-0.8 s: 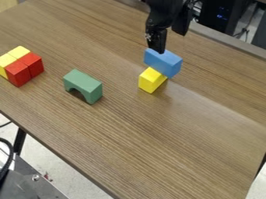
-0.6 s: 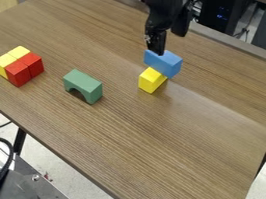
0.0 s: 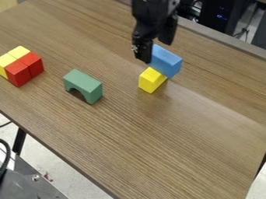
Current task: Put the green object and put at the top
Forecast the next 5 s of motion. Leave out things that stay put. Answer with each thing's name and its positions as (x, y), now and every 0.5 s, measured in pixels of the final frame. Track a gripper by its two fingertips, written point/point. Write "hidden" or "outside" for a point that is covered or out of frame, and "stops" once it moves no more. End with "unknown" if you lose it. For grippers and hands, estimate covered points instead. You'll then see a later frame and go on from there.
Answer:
green arch block: (83, 86) (83, 86) (83, 86) (83, 86) (83, 86) (83, 86) (94, 75) (117, 45) (137, 29) (149, 31) (162, 33)
black robot gripper: (144, 61)/(165, 43) (118, 58)/(138, 37) (97, 65)/(118, 45) (83, 76)/(103, 58) (76, 88)/(97, 70) (75, 94)/(93, 78) (85, 85)/(99, 73) (107, 57)/(122, 45) (125, 40)/(142, 28) (138, 41)/(155, 29) (151, 42)/(168, 30)

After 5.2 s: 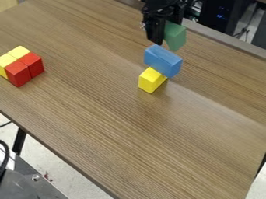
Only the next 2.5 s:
green arch block: (167, 34) (168, 36) (165, 42) (166, 43) (166, 46) (167, 46)
black robot gripper: (156, 43)/(173, 31) (157, 45)/(174, 33) (153, 49)/(170, 37) (154, 51)/(171, 39) (155, 53)/(172, 41) (156, 53)/(173, 41)

